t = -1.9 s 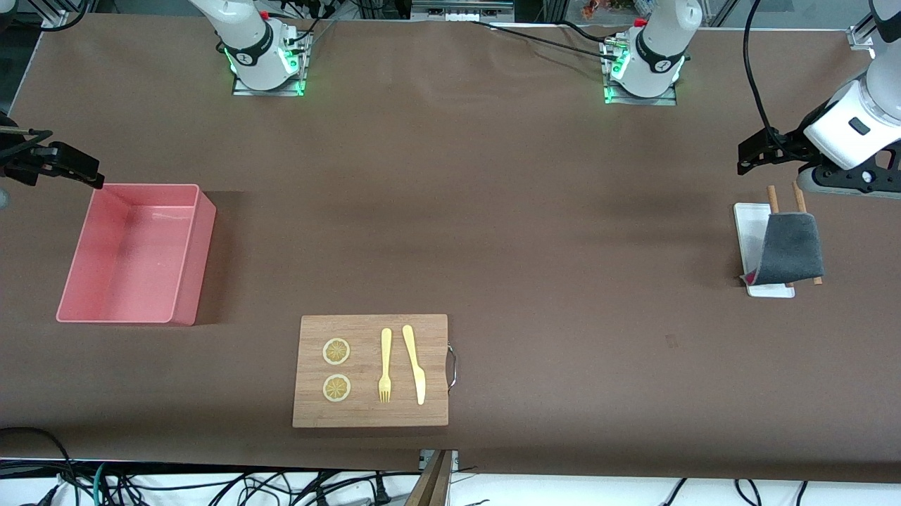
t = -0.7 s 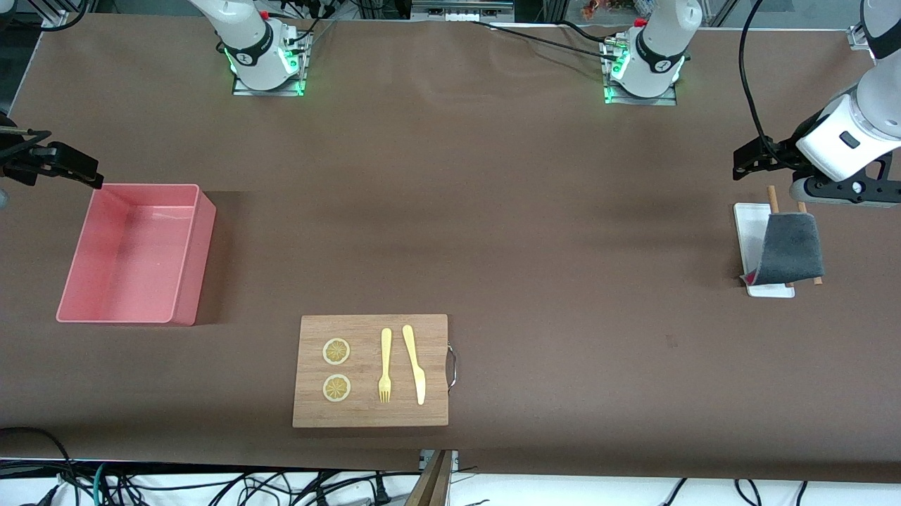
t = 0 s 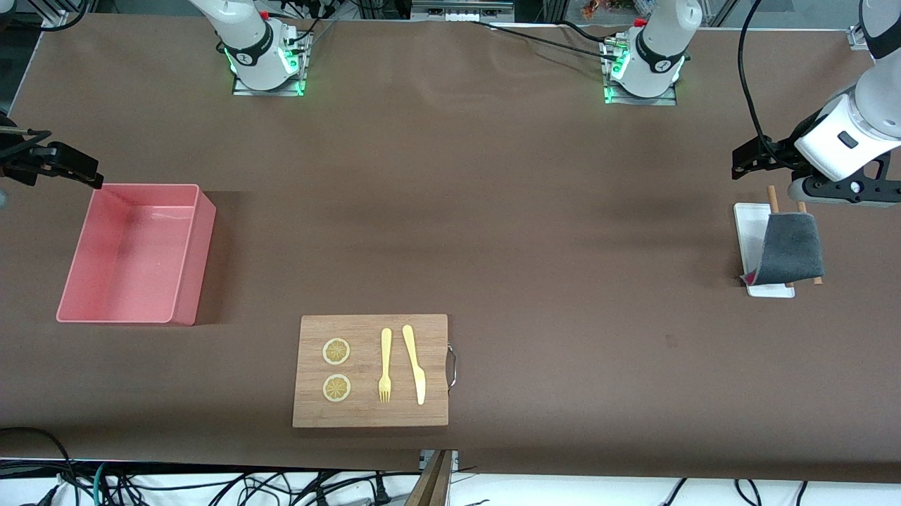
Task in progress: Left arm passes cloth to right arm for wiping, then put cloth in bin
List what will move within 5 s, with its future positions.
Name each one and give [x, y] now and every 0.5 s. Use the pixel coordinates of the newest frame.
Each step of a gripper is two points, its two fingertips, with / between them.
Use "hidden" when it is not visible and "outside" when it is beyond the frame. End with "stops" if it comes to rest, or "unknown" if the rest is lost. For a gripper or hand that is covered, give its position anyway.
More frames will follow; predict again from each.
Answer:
robot's left gripper: [735, 173]/[790, 177] [734, 172]/[789, 176] [726, 163]/[780, 166] [712, 208]/[764, 214] [722, 236]/[768, 246] [727, 241]/[766, 249] [742, 255]/[780, 263] [753, 262]/[788, 270] [769, 267]/[782, 270] [778, 271]/[778, 272] [787, 279]/[788, 280]

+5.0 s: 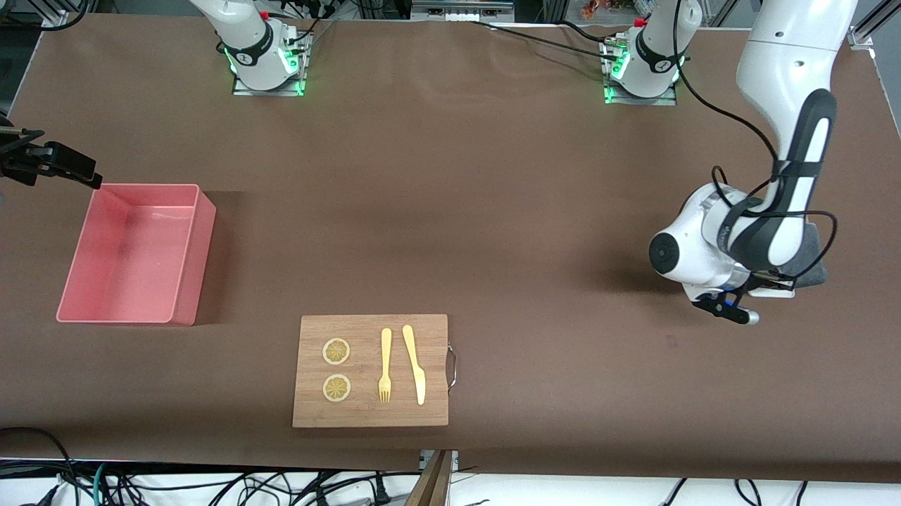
gray and pink cloth: [797, 257] [789, 268] [619, 259] [551, 252] [482, 244] [400, 253] [385, 248] [383, 243] [383, 242] [391, 249] [390, 252]
robot's left gripper: [787, 279]/[788, 280] [748, 261]/[749, 261] [676, 241]/[677, 241] [582, 215]/[583, 214] [482, 216]/[483, 216] [407, 226]/[408, 226] [378, 227]/[378, 226] stops
robot's right gripper: [36, 180]/[96, 183] [59, 191]/[116, 193] [130, 206]/[172, 219] [222, 231]/[253, 258] [287, 251]/[311, 284] [326, 257]/[348, 291] [337, 261]/[359, 294] [357, 251]/[379, 281] [366, 230]/[376, 241] [370, 232]/[371, 232] [368, 233]/[368, 233]

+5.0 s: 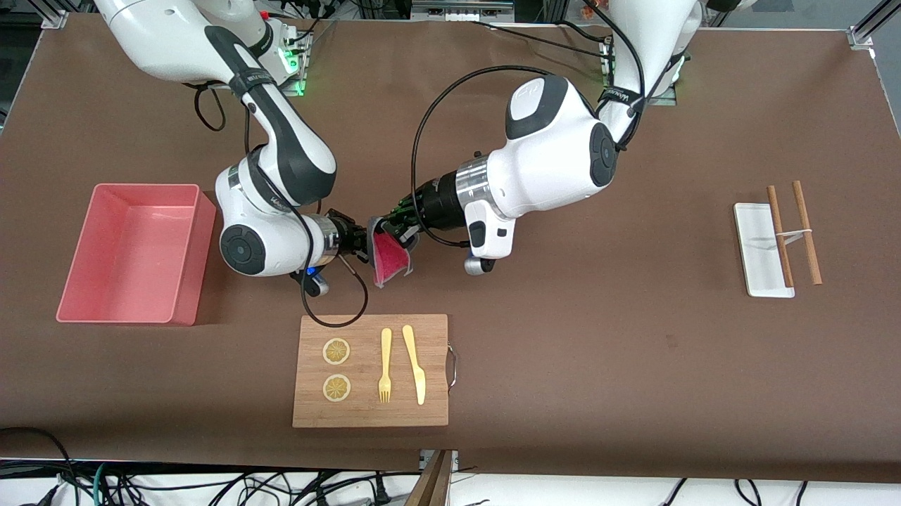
gray and pink cloth: [390, 252] [389, 253] [395, 258] [399, 255] [400, 252] [397, 248] [396, 246] [399, 258] [406, 248] [414, 226] [390, 230]
robot's left gripper: [374, 226]/[374, 225] [374, 226]/[374, 225] [378, 231]/[379, 231] [378, 231]/[379, 230] [378, 231]/[379, 230] [378, 231]/[378, 230] [378, 231]/[378, 230] [379, 235]/[381, 232] [383, 255]/[400, 224] [409, 253]/[433, 215] [477, 238]/[510, 206]
robot's right gripper: [368, 233]/[368, 233] [337, 243]/[354, 264] [346, 239]/[369, 272] [366, 235]/[389, 267] [392, 218]/[406, 235] [398, 226]/[398, 226] [395, 228]/[395, 228] [394, 227]/[394, 227] [395, 225]/[395, 225] [404, 208]/[404, 208] [361, 223]/[361, 223]

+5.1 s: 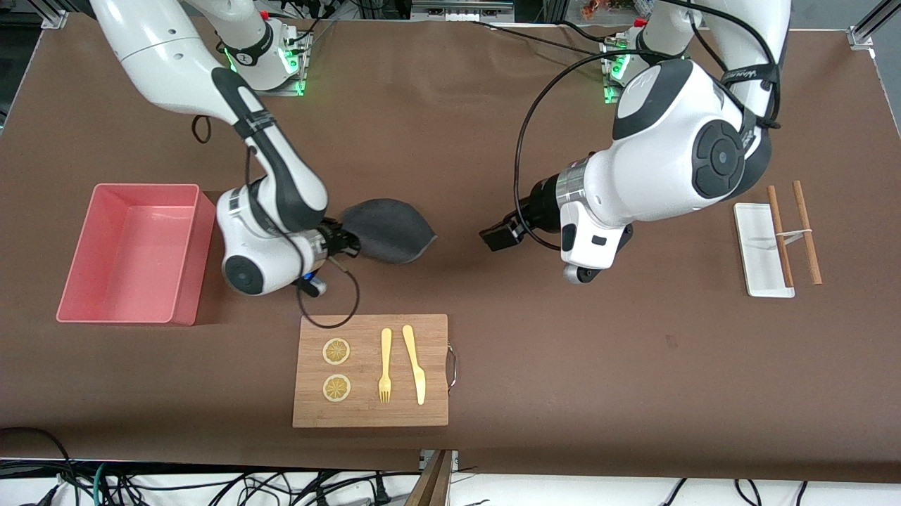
gray and pink cloth: [386, 231] [320, 244] [329, 249] [341, 254] [354, 259] [397, 252] [394, 245] [338, 246] [260, 248] [167, 200] [149, 216]
robot's left gripper: [483, 235]/[518, 205] [562, 225]/[611, 215] [619, 200]/[675, 209] [678, 193]/[733, 209] [712, 199]/[767, 214] [721, 197]/[778, 208] [728, 185]/[787, 194] stops
robot's right gripper: [351, 228]/[351, 228] [279, 243]/[279, 243] [229, 248]/[229, 248] [283, 252]/[283, 252] [363, 248]/[363, 248] [420, 241]/[420, 241] [380, 246]/[380, 246] [300, 251]/[300, 251] [232, 233]/[232, 233] [131, 188]/[131, 188] [81, 197]/[81, 197]

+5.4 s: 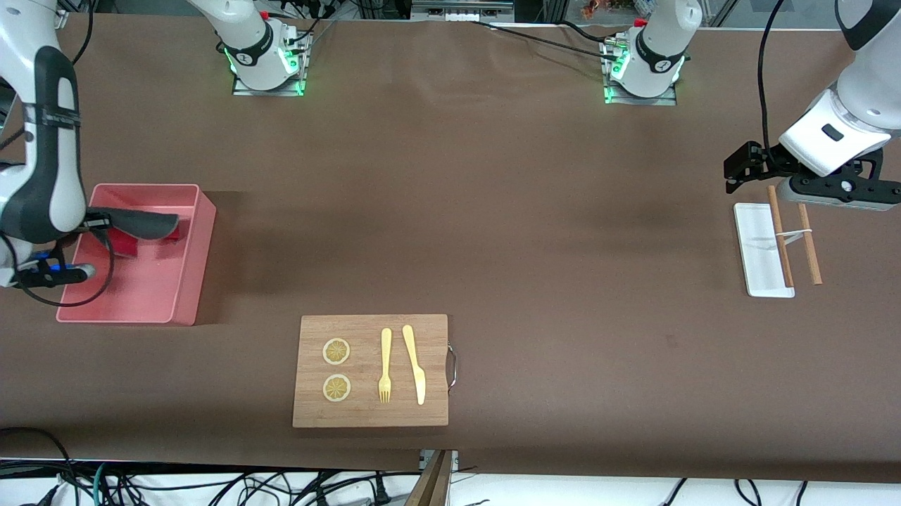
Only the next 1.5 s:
gray and pink cloth: [137, 228] [149, 244] [149, 258] [149, 259]
robot's right gripper: [105, 216]/[105, 216] [128, 240]/[133, 240] [81, 240]/[119, 237] [83, 209]/[134, 210]

